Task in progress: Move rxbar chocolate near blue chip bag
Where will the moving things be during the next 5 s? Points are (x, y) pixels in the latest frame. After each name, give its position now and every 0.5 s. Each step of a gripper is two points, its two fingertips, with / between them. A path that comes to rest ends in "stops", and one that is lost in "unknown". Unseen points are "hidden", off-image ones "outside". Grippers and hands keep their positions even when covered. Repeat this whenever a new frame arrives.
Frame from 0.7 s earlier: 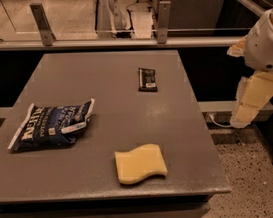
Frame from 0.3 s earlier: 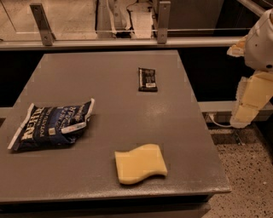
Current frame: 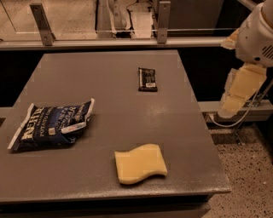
robot gripper with yellow fingers: (224, 115)/(223, 44) (192, 96)/(199, 36) (171, 88)/(184, 36) (160, 85)/(176, 38) (148, 76)/(168, 32) (140, 74)/(164, 38) (134, 77)/(159, 47) (130, 83)/(155, 55) (131, 87)/(155, 61) (131, 86)/(155, 62) (134, 84)/(154, 64)

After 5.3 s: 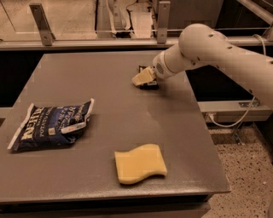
black rxbar chocolate bar: (148, 78) (148, 77) (148, 75) (146, 71) (140, 58) (129, 56) (115, 65) (107, 85) (104, 93) (101, 97) (100, 102)
robot gripper with yellow fingers: (134, 82)/(153, 66) (137, 80)/(150, 67) (140, 77)/(147, 69) (139, 74)/(145, 66) (134, 60)/(139, 52) (124, 58)/(129, 49) (112, 68)/(116, 58) (103, 90)/(108, 78) (100, 98)/(105, 86) (98, 102)/(102, 87) (98, 110)/(105, 84)

